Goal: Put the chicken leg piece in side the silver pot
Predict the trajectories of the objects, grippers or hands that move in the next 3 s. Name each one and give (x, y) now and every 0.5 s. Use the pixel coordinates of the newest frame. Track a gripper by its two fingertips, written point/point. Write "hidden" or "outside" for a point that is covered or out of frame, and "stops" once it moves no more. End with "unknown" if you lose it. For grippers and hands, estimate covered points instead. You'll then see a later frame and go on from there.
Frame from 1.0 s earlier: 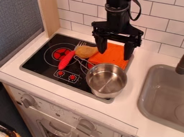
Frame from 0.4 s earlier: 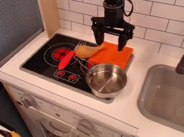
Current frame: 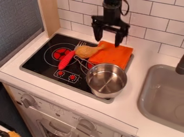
toy chicken leg: (87, 51) (87, 52) (86, 52) (85, 51) (90, 45) (106, 48) (114, 56)
black robot gripper: (98, 41)/(116, 47) (98, 44)/(111, 50) (97, 48)/(105, 53) (98, 47)/(104, 50) (104, 39)/(110, 42) (122, 43)/(129, 45) (130, 50)/(138, 53)

